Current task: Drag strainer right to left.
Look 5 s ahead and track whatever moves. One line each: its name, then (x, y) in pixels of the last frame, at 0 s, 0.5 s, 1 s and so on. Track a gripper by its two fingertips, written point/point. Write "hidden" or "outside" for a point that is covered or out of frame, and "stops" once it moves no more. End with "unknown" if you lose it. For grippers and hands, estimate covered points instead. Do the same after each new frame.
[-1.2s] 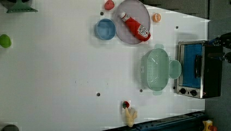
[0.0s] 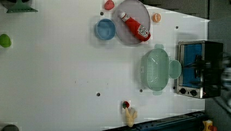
green oval strainer: (156, 69) (156, 69) (156, 69) (153, 69) (151, 69) (142, 67) (132, 69) (123, 70) (116, 70) (108, 70) (100, 72)
black two-finger gripper: (183, 67)/(188, 84) (158, 64)/(162, 79) (150, 62)/(150, 78) (146, 63)/(145, 79) (143, 64)/(142, 79) (133, 62)/(134, 78) (120, 65)/(123, 81) (110, 65)/(113, 82) (102, 62)/(106, 80) (94, 60)/(97, 79) (85, 61)/(88, 80)

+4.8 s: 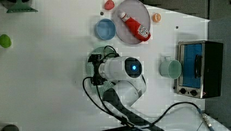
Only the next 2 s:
green oval strainer: (103, 71) (96, 73) (94, 74) stops
black two-finger gripper: (88, 60)/(91, 79) (79, 63)/(83, 82) (89, 69)/(95, 88) (131, 57)/(137, 77) (166, 42)/(171, 65)

